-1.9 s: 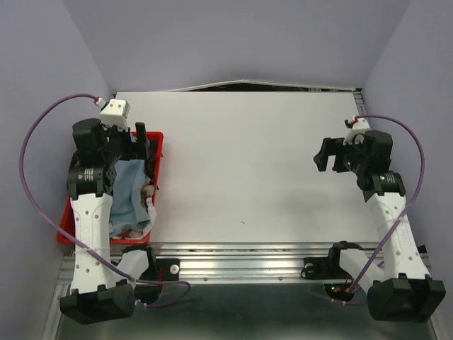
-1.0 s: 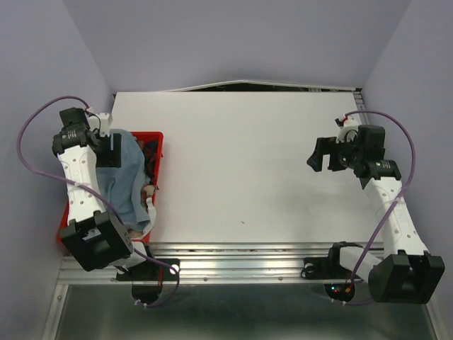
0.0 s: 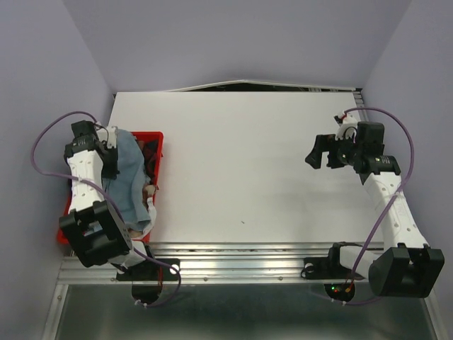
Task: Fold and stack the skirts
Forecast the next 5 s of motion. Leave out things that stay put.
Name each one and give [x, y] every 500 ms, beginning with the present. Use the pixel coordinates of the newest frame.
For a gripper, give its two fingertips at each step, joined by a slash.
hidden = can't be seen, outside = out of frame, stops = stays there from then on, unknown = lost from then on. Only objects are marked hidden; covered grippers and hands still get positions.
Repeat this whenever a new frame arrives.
blue denim skirt: [120, 184] [157, 127] [211, 158] [235, 189] [228, 176] [228, 176] [228, 176] [223, 175] [226, 177] [248, 182] [252, 188]
robot's left gripper: [116, 176]/[116, 176] [127, 80]/[127, 80] [236, 146]/[236, 146] [246, 168]/[246, 168] [216, 145]/[223, 153] [239, 126]/[249, 144] [248, 129]/[260, 144] [236, 137]/[237, 137] [230, 144]/[230, 144] [219, 163]/[221, 164] [222, 120]/[229, 128]
robot's right gripper: [306, 158]/[326, 155] [311, 145]/[331, 146] [326, 136]/[343, 142] [320, 147]/[336, 151] [307, 167]/[315, 170] [280, 168]/[287, 171] [269, 180]/[277, 184] [250, 193]/[257, 193] [265, 187]/[265, 187] [291, 188]/[291, 188] [290, 187]/[290, 187]

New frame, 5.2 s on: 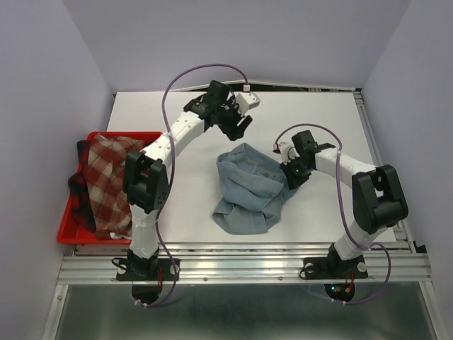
blue denim skirt: [253, 190] [254, 189] [264, 185] [276, 180] [276, 180] [273, 178] [272, 152] [271, 118] [268, 138] [265, 158] [263, 174]
robot's left gripper: [234, 125]/[243, 137] [233, 141]/[243, 154] [224, 124]/[224, 124] [249, 125]/[261, 136] [245, 140]/[257, 148] [249, 141]/[249, 141] [243, 123]/[243, 123] [233, 91]/[233, 91] [216, 116]/[216, 116] [225, 119]/[225, 119] [199, 97]/[217, 104]
robot's right gripper: [290, 187]/[290, 187] [289, 186]/[293, 183] [305, 169]/[305, 169] [303, 166]/[303, 166] [302, 170]/[303, 169] [306, 169]/[307, 169] [307, 162]/[307, 162] [326, 101]/[326, 101] [336, 111]/[337, 110] [314, 132]/[316, 131] [311, 122]/[328, 115]

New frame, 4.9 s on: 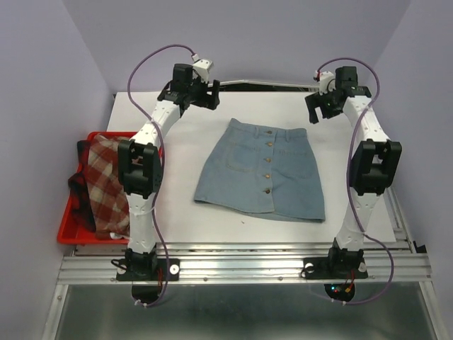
blue denim skirt: [263, 174] [263, 174] [256, 171] [245, 166] [248, 172] [251, 178] [254, 182] [254, 182] [254, 182] [255, 181] [257, 173]
robot's left gripper: [202, 96]/[220, 102] [214, 148]/[221, 153] [218, 161]/[220, 163] [216, 133]/[226, 139] [222, 140]/[231, 149] [228, 187]/[232, 195] [224, 167]/[230, 180] [216, 103]/[229, 112] [213, 125]/[222, 130] [216, 129]/[216, 129] [211, 113]/[211, 113]
robot's right gripper: [310, 120]/[329, 113] [300, 145]/[308, 141] [301, 174]/[304, 172] [282, 195]/[285, 192] [294, 175]/[297, 173] [294, 210]/[296, 207] [289, 170]/[293, 165] [296, 140]/[304, 134] [297, 146]/[305, 139] [299, 144]/[299, 144] [301, 132]/[301, 132]

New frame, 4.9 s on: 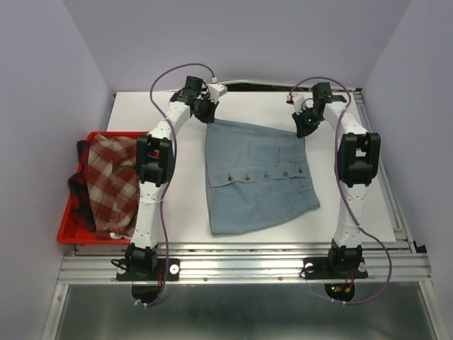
blue denim skirt: [258, 176] [253, 158] [258, 182] [259, 182] [260, 181] [260, 180] [260, 176] [259, 173] [263, 174] [260, 173] [258, 172]
robot's left gripper: [213, 121]/[213, 121] [204, 109]/[204, 109] [212, 195]/[215, 203] [215, 174]/[221, 189] [222, 184]/[228, 196] [223, 207]/[224, 207] [219, 157]/[220, 159] [217, 131]/[225, 136] [226, 173]/[230, 176] [221, 143]/[228, 146] [245, 171]/[250, 187]
robot's right gripper: [300, 136]/[300, 136] [310, 122]/[310, 122] [307, 187]/[309, 184] [308, 170]/[314, 159] [307, 159]/[312, 150] [301, 174]/[303, 169] [286, 207]/[288, 198] [275, 172]/[279, 164] [288, 195]/[291, 189] [273, 204]/[276, 201] [264, 193]/[268, 190]

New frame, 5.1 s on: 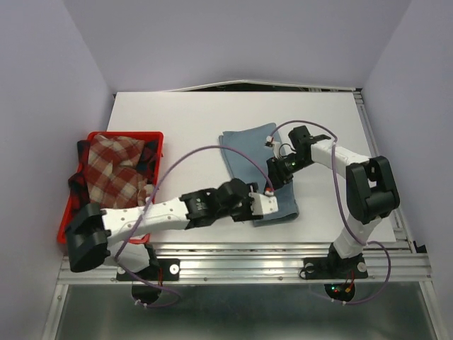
blue denim skirt: [258, 172] [258, 172] [257, 173] [257, 178] [258, 188] [258, 195] [253, 205] [253, 204] [252, 198] [251, 196] [251, 194]
robot's left gripper: [248, 191]/[251, 207] [264, 210]/[265, 229] [266, 213]/[268, 229] [265, 218]/[265, 222] [263, 231]/[263, 235] [268, 215]/[268, 220] [257, 189]/[257, 193] [253, 202]/[253, 206] [248, 185]/[249, 188] [248, 178]/[249, 182] [250, 171]/[251, 174]
robot's right gripper: [264, 192]/[268, 190] [263, 198]/[267, 197] [263, 199]/[266, 198] [262, 200]/[265, 200] [250, 150]/[255, 147] [246, 166]/[250, 165] [239, 191]/[243, 189] [235, 160]/[239, 157] [238, 173]/[239, 172] [238, 176]/[239, 176] [239, 177]/[239, 177]

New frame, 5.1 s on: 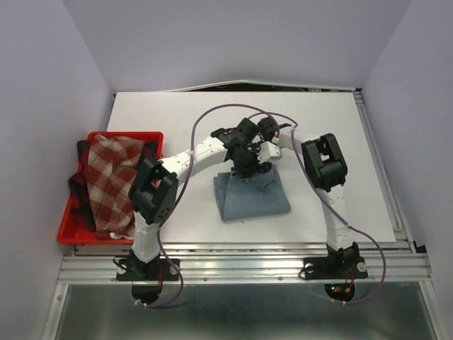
blue denim skirt: [251, 193] [252, 193] [252, 193] [253, 191] [253, 190] [253, 189] [236, 163] [222, 137] [220, 134] [218, 130] [208, 121]
robot's left gripper: [248, 169]/[250, 177] [246, 154]/[253, 170] [245, 171]/[253, 179] [237, 172]/[248, 175] [217, 129]/[235, 141] [188, 139]/[208, 150] [178, 139]/[199, 147] [180, 139]/[201, 142] [214, 125]/[230, 126] [211, 133]/[226, 135] [194, 121]/[209, 124]
robot's right gripper: [239, 178]/[239, 177] [238, 153]/[244, 149] [260, 150]/[264, 148] [257, 188]/[263, 190] [253, 174]/[266, 168] [254, 198]/[266, 189] [236, 167]/[250, 160] [212, 135]/[230, 130] [258, 99]/[279, 98] [275, 126]/[295, 127] [276, 127]/[296, 127]

